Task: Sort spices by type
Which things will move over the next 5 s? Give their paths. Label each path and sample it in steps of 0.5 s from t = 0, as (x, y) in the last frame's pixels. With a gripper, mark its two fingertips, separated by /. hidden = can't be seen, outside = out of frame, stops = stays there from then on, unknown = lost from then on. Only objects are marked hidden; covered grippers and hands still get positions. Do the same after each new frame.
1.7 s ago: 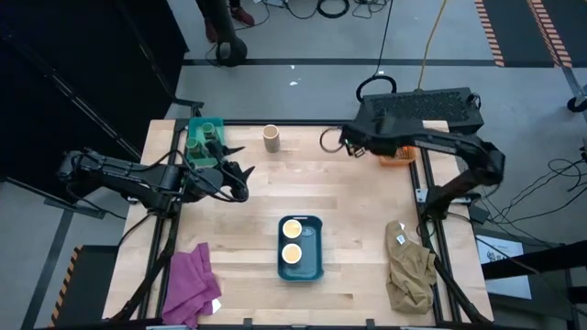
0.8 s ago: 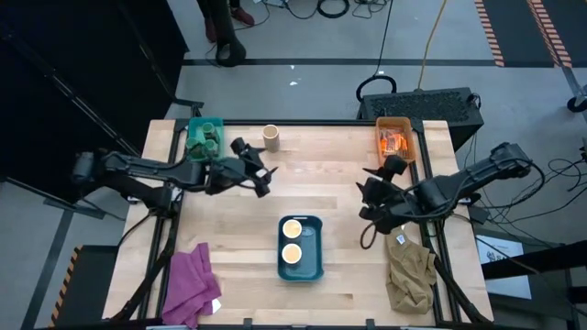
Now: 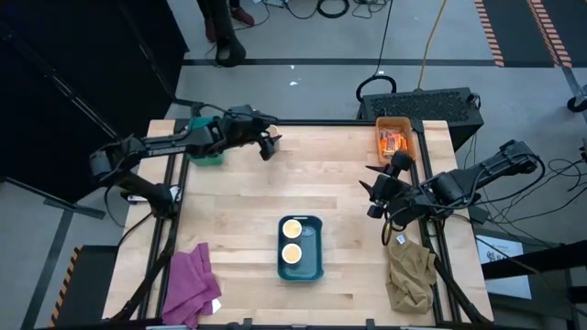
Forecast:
robot's left gripper: (272, 120)/(281, 136) (272, 120)/(280, 136) (272, 122)/(280, 138) (272, 124)/(280, 139) (271, 124)/(280, 139) (275, 127)/(283, 143) (277, 131)/(284, 147) (275, 127)/(284, 147) (269, 124)/(280, 142) stops

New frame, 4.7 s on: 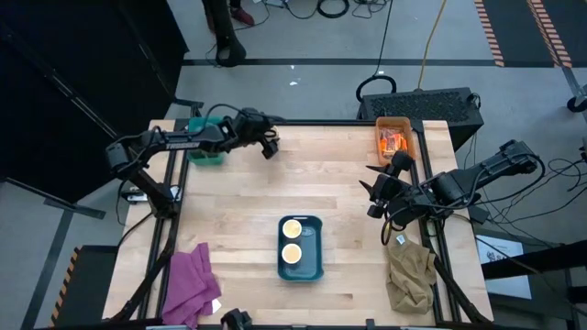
brown paper cup: (271, 138) (271, 138) (271, 138) (271, 138) (271, 138) (272, 138) (283, 152) (295, 201) (307, 223) (315, 232) (314, 232)
robot's left gripper: (268, 122)/(279, 139) (269, 126)/(280, 143) (267, 124)/(279, 140) (266, 127)/(279, 141) (267, 129)/(278, 141) (268, 129)/(277, 140) (278, 134)/(286, 148) (294, 187)/(298, 207) (308, 215)/(310, 237) (316, 219)/(318, 241) (314, 223)/(316, 243)
robot's right gripper: (361, 180)/(367, 167) (361, 180)/(367, 167) (361, 180)/(367, 167) (361, 180)/(367, 167) (361, 180)/(367, 167) (361, 180)/(367, 167) (361, 179)/(367, 167) (361, 180)/(367, 167) (369, 163)/(378, 152) stops

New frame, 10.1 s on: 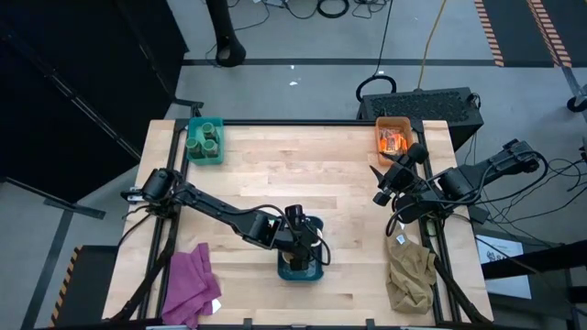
robot's left gripper: (313, 226)/(315, 246) (313, 227)/(315, 246) (313, 227)/(314, 248) (312, 222)/(314, 244) (287, 243)/(280, 265) (278, 241)/(278, 242) (287, 235)/(287, 235) (285, 229)/(285, 229) (282, 222)/(282, 222) (283, 218)/(283, 218) (283, 213)/(283, 213)

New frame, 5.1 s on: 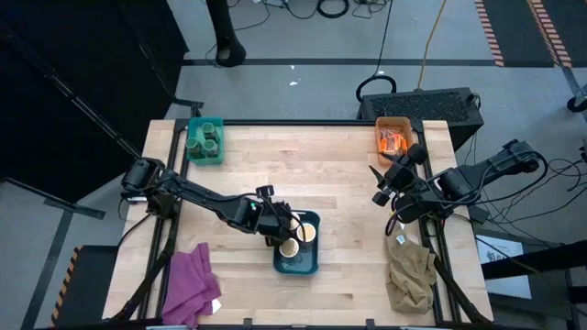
brown paper cup: (305, 233) (305, 233) (305, 233) (305, 233) (305, 231) (305, 227) (305, 218) (305, 208) (306, 199) stops
dark teal tray: (296, 242) (296, 242) (296, 242) (296, 242) (296, 240) (296, 236) (296, 226) (297, 215) (297, 206) stops
brown paper cup: (290, 222) (290, 222) (290, 222) (290, 222) (290, 220) (290, 216) (290, 206) (291, 196) (293, 188) stops
brown paper cup: (289, 247) (289, 247) (289, 247) (289, 247) (289, 246) (289, 241) (289, 230) (289, 219) (290, 211) stops
robot's left gripper: (283, 212)/(283, 212) (282, 206)/(282, 206) (264, 219)/(264, 220) (264, 243)/(264, 243) (273, 232)/(273, 233) (277, 225)/(277, 226) (279, 213)/(279, 214) (279, 202)/(279, 202) (280, 193)/(280, 193) (279, 190)/(279, 191) (268, 185)/(268, 186)
robot's right gripper: (371, 165)/(380, 154) (349, 196)/(352, 188) (335, 232)/(335, 232) (324, 235)/(324, 235) (318, 225)/(318, 225) (318, 220)/(318, 220) (317, 208)/(317, 208) (317, 200)/(317, 200) (318, 192)/(318, 192) (321, 190)/(321, 190) (326, 187)/(326, 187)

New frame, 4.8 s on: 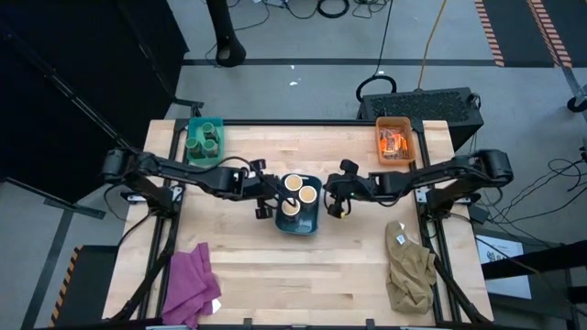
robot's left gripper: (277, 188)/(277, 189) (277, 200)/(277, 201) (277, 194)/(277, 195) (252, 187)/(252, 188) (263, 217)/(263, 218) (277, 223)/(277, 223) (279, 224)/(279, 224) (260, 205)/(260, 206) (234, 184)/(234, 184) (222, 182)/(222, 182) (229, 187)/(229, 187)
robot's right gripper: (323, 187)/(323, 187) (316, 195)/(316, 195) (313, 186)/(313, 186) (332, 173)/(332, 173) (337, 179)/(337, 179) (337, 179)/(337, 179) (337, 180)/(337, 180) (328, 177)/(328, 177) (356, 166)/(356, 166) (387, 165)/(387, 165) (383, 175)/(383, 175)

